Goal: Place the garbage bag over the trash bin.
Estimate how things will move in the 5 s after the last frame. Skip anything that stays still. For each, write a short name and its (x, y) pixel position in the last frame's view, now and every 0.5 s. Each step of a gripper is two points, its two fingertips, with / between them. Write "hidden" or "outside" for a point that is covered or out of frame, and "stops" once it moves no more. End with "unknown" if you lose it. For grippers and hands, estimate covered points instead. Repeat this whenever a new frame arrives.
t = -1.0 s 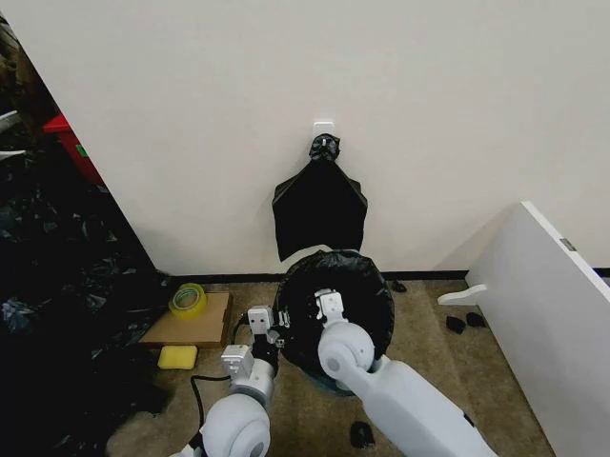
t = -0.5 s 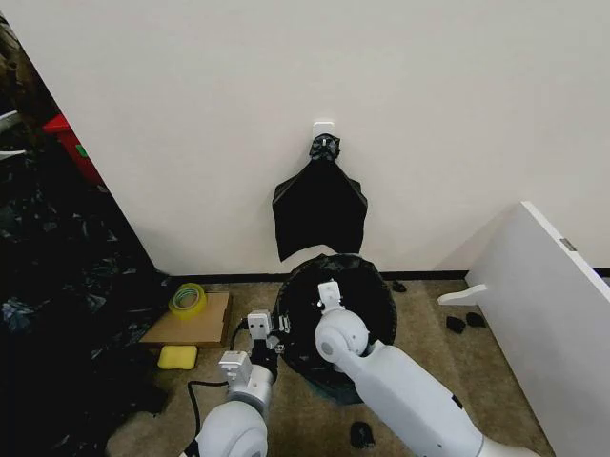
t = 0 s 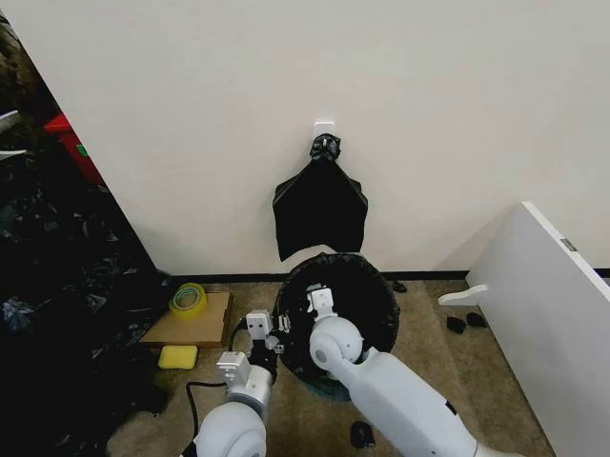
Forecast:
black garbage bag: (337, 325) (330, 319) (336, 323) (339, 326) (334, 326) (302, 311) (295, 311) (299, 312) (304, 308) (301, 309) (297, 309)
white round trash bin: (336, 328) (329, 322) (335, 326) (338, 328) (333, 327) (302, 312) (295, 312) (298, 313) (303, 311) (301, 312) (297, 311)
robot's left gripper: (285, 301)/(285, 301) (280, 300)/(280, 300) (286, 298)/(287, 298) (290, 299)/(290, 299) (283, 303)/(284, 303) (258, 307)/(258, 307) (250, 312)/(251, 312) (255, 313)/(255, 313) (263, 315)/(263, 314) (259, 317)/(259, 317) (250, 317)/(250, 317)
robot's right gripper: (310, 300)/(310, 300) (316, 310)/(316, 310) (328, 325)/(328, 325) (329, 315)/(329, 315) (321, 321)/(319, 321) (320, 306)/(298, 313) (382, 328)/(345, 339) (381, 341)/(346, 351) (381, 340)/(347, 347) (376, 340)/(342, 345) (377, 349)/(342, 356)

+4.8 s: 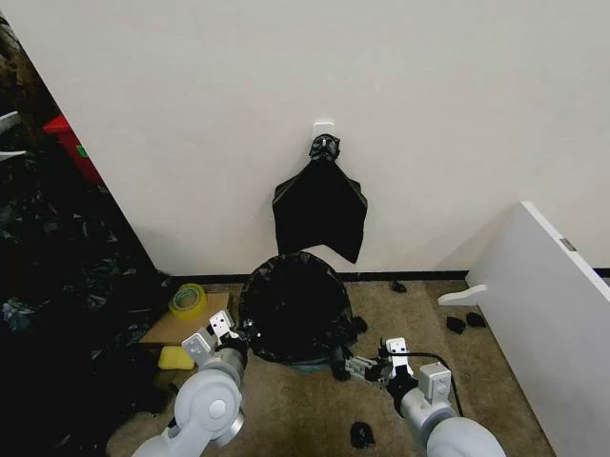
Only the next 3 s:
black garbage bag: (296, 311) (298, 307) (306, 306) (307, 303) stops
white round trash bin: (296, 313) (298, 308) (305, 308) stops
robot's left gripper: (252, 318)/(252, 318) (255, 315)/(255, 314) (263, 312)/(267, 309) (253, 316)/(272, 303) (244, 318)/(272, 301) (202, 293)/(243, 290) (168, 319)/(218, 315)
robot's right gripper: (377, 340)/(342, 345) (378, 359)/(343, 367) (385, 343)/(348, 346) (382, 343)/(346, 346) (380, 344)/(344, 347) (427, 323)/(386, 321) (453, 305)/(400, 307)

